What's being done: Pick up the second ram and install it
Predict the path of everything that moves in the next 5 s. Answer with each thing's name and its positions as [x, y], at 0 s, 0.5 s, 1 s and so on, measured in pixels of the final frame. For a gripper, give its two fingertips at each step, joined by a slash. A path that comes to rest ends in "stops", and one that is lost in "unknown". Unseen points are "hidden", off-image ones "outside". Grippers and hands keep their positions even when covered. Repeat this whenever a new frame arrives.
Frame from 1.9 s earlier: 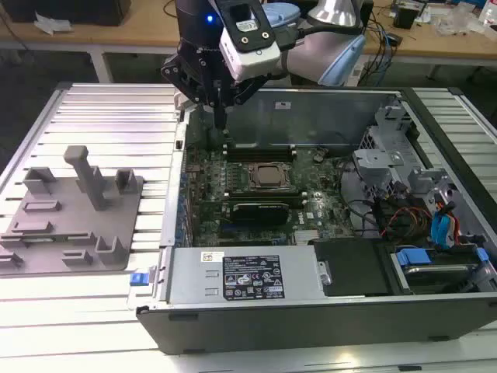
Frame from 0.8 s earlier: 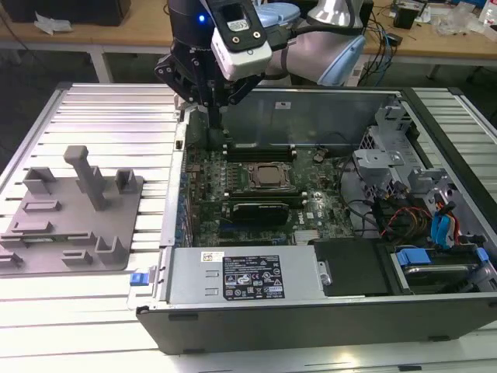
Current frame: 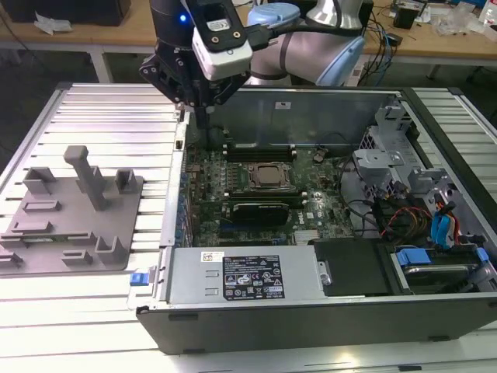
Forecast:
gripper: [201, 137]/[201, 137] [193, 138]/[193, 138] [182, 138]/[182, 138] [175, 138]/[175, 138] [167, 138]/[167, 138] [161, 139]/[161, 139] [149, 139]/[149, 139] [141, 139]/[141, 139] [133, 140]/[133, 140] [127, 140]/[127, 140] [123, 140]/[123, 140]

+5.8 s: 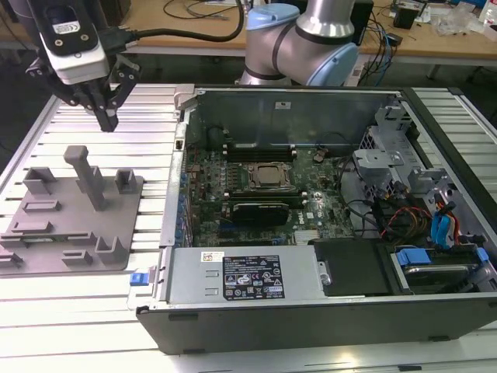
gripper: [111, 141]/[111, 141] [101, 142]/[101, 142] [89, 143]/[89, 143] [75, 145]/[75, 145] [62, 149]/[62, 149] [56, 154]/[56, 154] [52, 158]/[52, 158] [50, 161]/[50, 161] [44, 166]/[44, 166] [35, 173]/[35, 173] [29, 185]/[29, 185]

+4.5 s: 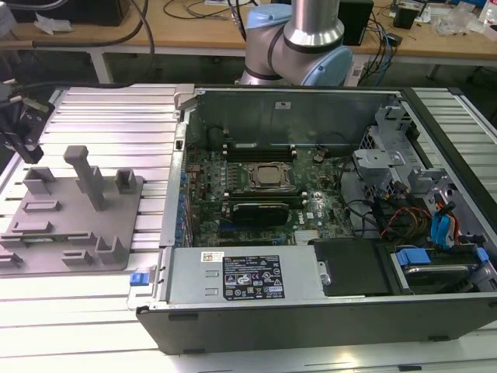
gripper: [35, 173]/[35, 173] [29, 185]/[29, 185] [26, 190]/[26, 190] [26, 190]/[26, 190] [26, 190]/[26, 190] [26, 191]/[26, 191] [26, 192]/[26, 192] stops

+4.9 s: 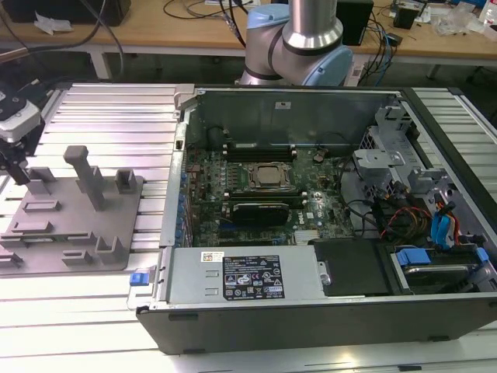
gripper: [23, 194]/[23, 194] [23, 194]/[23, 194] [22, 194]/[22, 194] [22, 195]/[22, 195] [22, 198]/[22, 198] [24, 201]/[24, 201] [25, 204]/[25, 204] [27, 212]/[27, 212] [28, 221]/[28, 221] [29, 224]/[29, 224] [31, 228]/[31, 228]

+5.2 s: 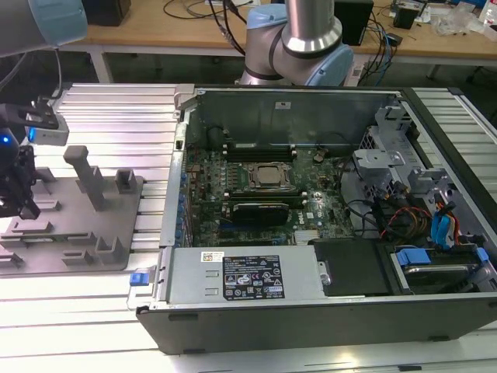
gripper: [31, 229]/[31, 229] [33, 233]/[33, 233] [34, 236]/[34, 236] [34, 239]/[34, 239] [34, 241]/[34, 241] [35, 242]/[35, 242] [37, 236]/[33, 249] [38, 239]/[34, 252] [40, 242]/[36, 256] [39, 247]/[38, 251] [39, 248]/[38, 251]

